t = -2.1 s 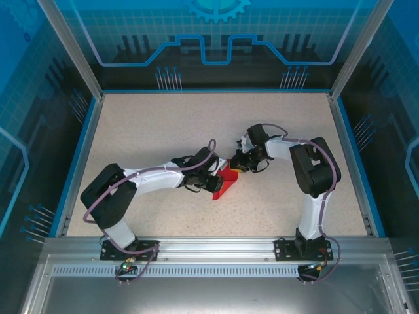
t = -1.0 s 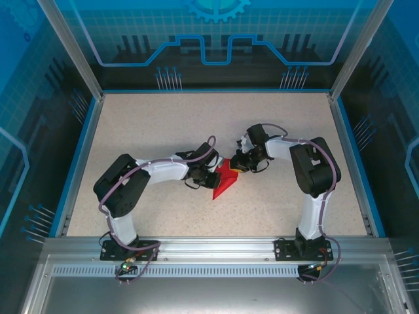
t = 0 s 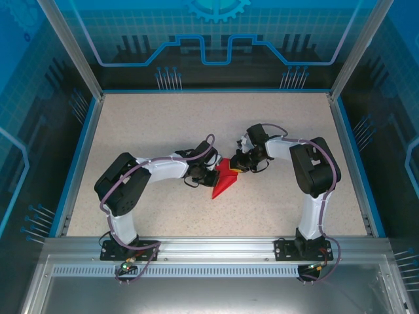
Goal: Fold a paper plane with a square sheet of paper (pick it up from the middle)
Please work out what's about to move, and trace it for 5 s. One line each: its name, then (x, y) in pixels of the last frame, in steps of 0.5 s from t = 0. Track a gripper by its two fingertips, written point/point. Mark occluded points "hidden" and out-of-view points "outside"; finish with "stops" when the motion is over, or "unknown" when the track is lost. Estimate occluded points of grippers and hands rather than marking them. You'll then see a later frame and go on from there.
robot's right gripper: (230, 169)/(231, 170) (230, 169)/(231, 170) (230, 169)/(231, 170) (230, 169)/(231, 170) (230, 168)/(232, 169) (235, 177)/(235, 177) (218, 189)/(218, 189) (215, 192)/(215, 192) (215, 194)/(215, 194) (215, 192)/(215, 192) (213, 196)/(213, 196)

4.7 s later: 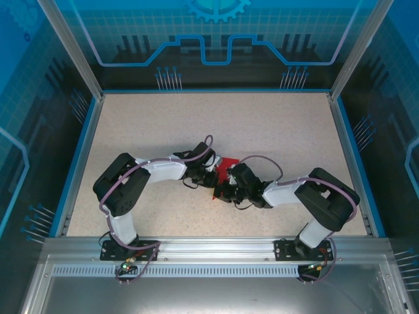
robot's right gripper: (213, 194)/(213, 194) (214, 195)/(214, 195) (236, 171)/(236, 171) (227, 165)/(227, 165) (228, 166)/(228, 166) (228, 166)/(228, 166) (228, 166)/(228, 166) (227, 166)/(227, 166) (230, 167)/(230, 167) (230, 185)/(231, 185) (214, 193)/(214, 193)

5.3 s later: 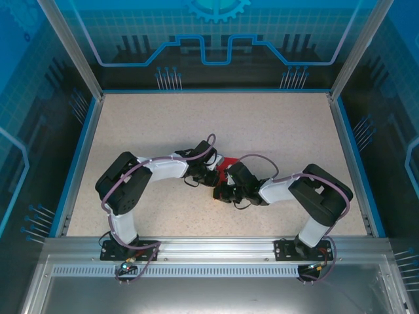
robot's right gripper: (213, 195)/(213, 195) (212, 193)/(212, 193) (213, 196)/(213, 196) (218, 186)/(218, 186) (220, 190)/(220, 190) (225, 183)/(225, 183) (227, 185)/(227, 185) (233, 179)/(233, 179) (237, 177)/(237, 177) (237, 176)/(237, 176) (233, 175)/(233, 175)

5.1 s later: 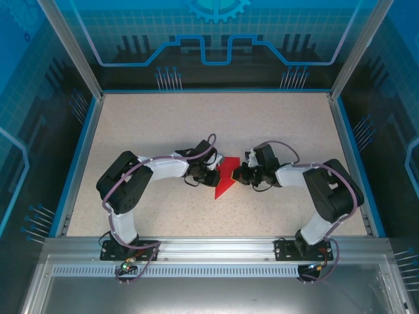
robot's left gripper: (215, 183)/(217, 183) (209, 174)/(215, 175) (223, 174)/(225, 174) (219, 174)/(221, 174) (214, 172)/(217, 172) (222, 172)/(225, 172) (220, 177)/(222, 177) stops
robot's right gripper: (232, 177)/(232, 177) (231, 178)/(231, 179) (235, 182)/(236, 183) (228, 186)/(230, 186) (225, 185)/(226, 185) (228, 183)/(229, 183) (226, 183)/(226, 184) (218, 190)/(218, 190) (214, 194)/(214, 194) (212, 194)/(212, 194) (218, 189)/(219, 190)

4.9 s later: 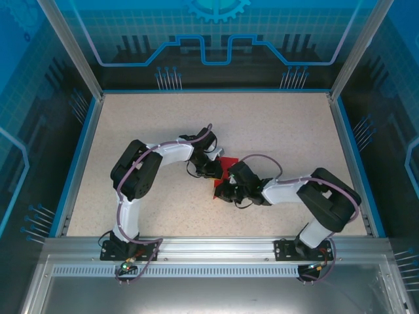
robot's left gripper: (219, 179)/(220, 180) (219, 179)/(220, 180) (219, 179)/(220, 179) (219, 179)/(221, 179) (218, 180)/(220, 180) (218, 180)/(220, 180) (218, 180)/(220, 180) (219, 171)/(222, 171) (216, 170)/(219, 171) (212, 183)/(218, 183) (214, 190)/(222, 192)
robot's right gripper: (215, 194)/(215, 194) (223, 188)/(223, 188) (229, 178)/(229, 178) (230, 180)/(231, 180) (233, 177)/(233, 177) (237, 172)/(238, 172) (236, 174)/(238, 175) (231, 177)/(237, 181) (225, 176)/(230, 178) (224, 176)/(226, 177) (223, 175)/(224, 175)

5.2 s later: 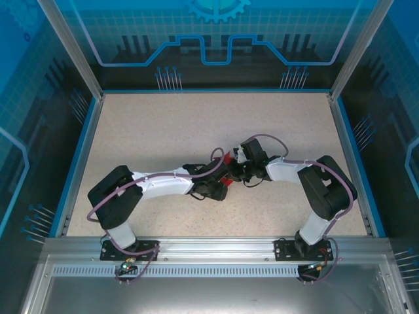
robot's left gripper: (213, 191)/(222, 194) (213, 190)/(220, 192) (214, 189)/(217, 190) (210, 190)/(214, 191) (203, 191)/(212, 194) (201, 182)/(216, 186) (198, 176)/(214, 182) (201, 185)/(216, 191) (209, 186)/(221, 192) (209, 186)/(217, 190) (209, 188)/(215, 192)

